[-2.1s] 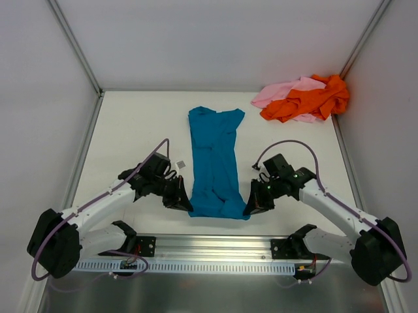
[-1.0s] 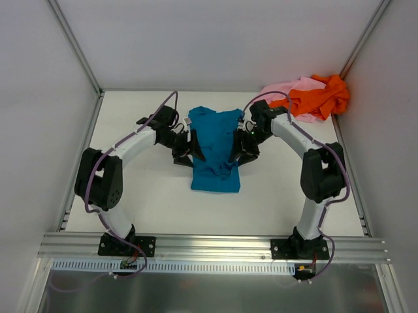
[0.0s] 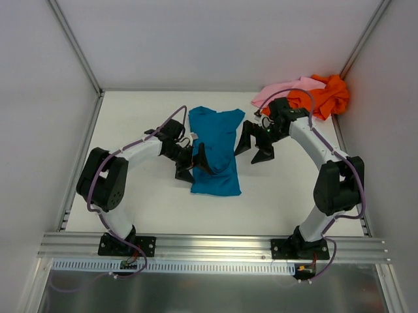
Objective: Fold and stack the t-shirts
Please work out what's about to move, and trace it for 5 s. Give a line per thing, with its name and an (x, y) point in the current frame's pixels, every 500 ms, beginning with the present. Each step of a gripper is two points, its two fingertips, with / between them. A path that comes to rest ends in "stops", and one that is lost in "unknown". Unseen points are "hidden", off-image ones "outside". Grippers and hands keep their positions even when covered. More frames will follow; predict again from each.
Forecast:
robot's left gripper: (195, 182)/(212, 174) (196, 183)/(212, 176) (203, 174)/(211, 171) (207, 168)/(208, 168) (187, 166)/(203, 158) (186, 168)/(202, 159) (183, 153)/(199, 146) (182, 160)/(197, 152) (181, 164)/(197, 156) (180, 169)/(195, 166) (177, 194)/(193, 190)
robot's right gripper: (235, 154)/(252, 162) (236, 156)/(253, 164) (236, 156)/(254, 164) (236, 156)/(253, 164) (233, 157)/(251, 165) (226, 160)/(244, 168) (209, 165)/(226, 172) (193, 162)/(209, 169) (193, 151)/(208, 158) (225, 124)/(242, 129) (231, 186)/(248, 192)

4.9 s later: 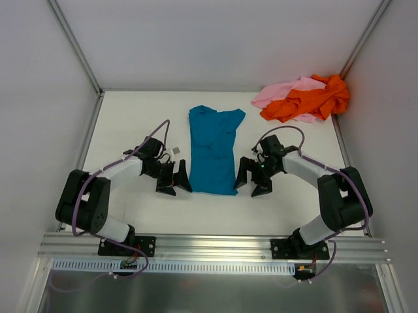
teal t-shirt: (214, 151) (214, 151) (214, 151) (212, 154) (213, 166) (214, 176) (216, 161) (211, 158) stops
robot's left gripper: (176, 193)/(192, 190) (184, 188)/(198, 182) (197, 186)/(197, 186) (195, 187)/(196, 187) (194, 198)/(195, 198) (194, 209)/(194, 209) (208, 172)/(208, 172) (195, 159)/(196, 159) (200, 151)/(201, 151) (188, 139)/(194, 123) (179, 122)/(185, 107)
robot's right gripper: (233, 188)/(251, 194) (222, 185)/(238, 191) (228, 195)/(229, 196) (232, 196)/(232, 196) (238, 205)/(238, 205) (242, 215)/(242, 215) (232, 181)/(232, 181) (229, 163)/(229, 163) (229, 149)/(229, 149) (221, 130)/(234, 139) (226, 123)/(241, 131)

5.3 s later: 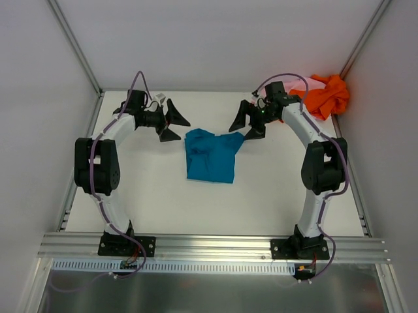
robot's left gripper: (182, 137)/(190, 124) (194, 151)/(207, 142) (186, 148)/(203, 146) (186, 146)/(203, 145) (192, 145)/(205, 143) (195, 144)/(205, 142) (196, 145)/(204, 143) (200, 143)/(201, 143) (190, 136)/(191, 135) (186, 136)/(190, 134) (189, 140)/(202, 133)
robot's right gripper: (230, 131)/(244, 138) (229, 138)/(240, 145) (227, 136)/(238, 143) (225, 135)/(236, 142) (225, 136)/(235, 142) (224, 137)/(234, 144) (226, 143)/(232, 147) (229, 144)/(229, 144) (233, 139)/(233, 139) (236, 138)/(236, 138) (236, 138)/(236, 138)

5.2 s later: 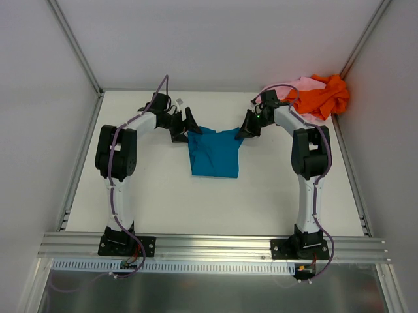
teal t-shirt: (214, 153) (214, 153) (214, 153) (214, 153) (214, 153) (214, 153) (214, 152) (214, 148) (216, 143) (216, 138) (215, 134)
robot's left gripper: (191, 141)/(202, 133) (190, 136)/(201, 129) (190, 136)/(201, 129) (197, 137)/(207, 131) (195, 144)/(206, 137) (197, 143)/(205, 139) (201, 141)/(202, 140) (198, 131)/(199, 130) (198, 129)/(199, 128) (193, 119)/(195, 118) (181, 124)/(196, 117)
robot's right gripper: (236, 138)/(236, 138) (236, 138)/(236, 138) (236, 138)/(236, 138) (236, 138)/(236, 138) (236, 137)/(236, 137) (236, 137)/(236, 137) (236, 137)/(236, 137) (236, 135)/(236, 135) (237, 122)/(237, 122) (234, 113)/(234, 113) (229, 113)/(243, 121)

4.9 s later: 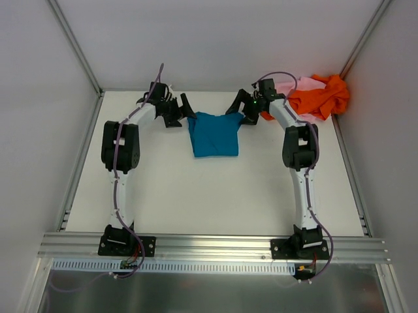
teal t-shirt: (215, 134) (215, 134) (215, 135) (219, 137) (228, 139) (228, 139) (228, 139) (228, 139) (227, 139) stops
robot's left gripper: (182, 125)/(197, 117) (179, 132)/(194, 125) (181, 143)/(194, 135) (176, 120)/(190, 114) (172, 131)/(185, 124) (176, 136)/(188, 129) (177, 137)/(189, 129) (178, 138)/(189, 130) (178, 140)/(189, 132) (178, 142)/(189, 133) (196, 166)/(204, 154)
robot's right gripper: (227, 114)/(240, 123) (239, 109)/(255, 116) (213, 131)/(227, 138) (215, 141)/(231, 149) (229, 136)/(247, 142) (220, 137)/(239, 141) (215, 161)/(235, 152) (224, 166)/(242, 155) (223, 170)/(237, 161) (228, 164)/(228, 164) (225, 153)/(225, 153)

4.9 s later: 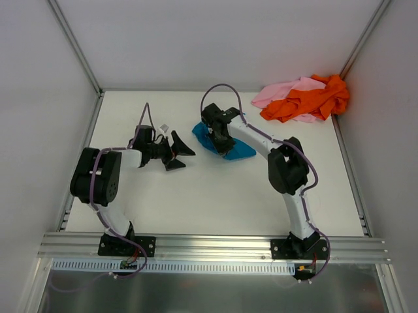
teal t-shirt: (225, 141) (227, 143) (229, 145) (229, 145) (230, 145) (227, 144) (200, 131) (186, 135) (161, 130) (144, 121) (133, 113)
robot's left gripper: (186, 164)/(195, 153) (206, 153)/(213, 140) (206, 149)/(212, 135) (208, 144)/(213, 131) (212, 137)/(212, 136) (210, 133)/(210, 133) (185, 116)/(186, 116) (166, 132)/(167, 132) (143, 119)/(144, 119) (125, 113)/(126, 113) (115, 101)/(115, 101)
robot's right gripper: (225, 155)/(225, 155) (227, 155)/(227, 155) (227, 158)/(227, 158) (226, 158)/(226, 158) (225, 159)/(225, 159) (218, 161)/(237, 152) (234, 140)/(257, 133) (257, 145)/(282, 140) (259, 152)/(283, 147) (259, 152)/(283, 147) (246, 138)/(271, 134)

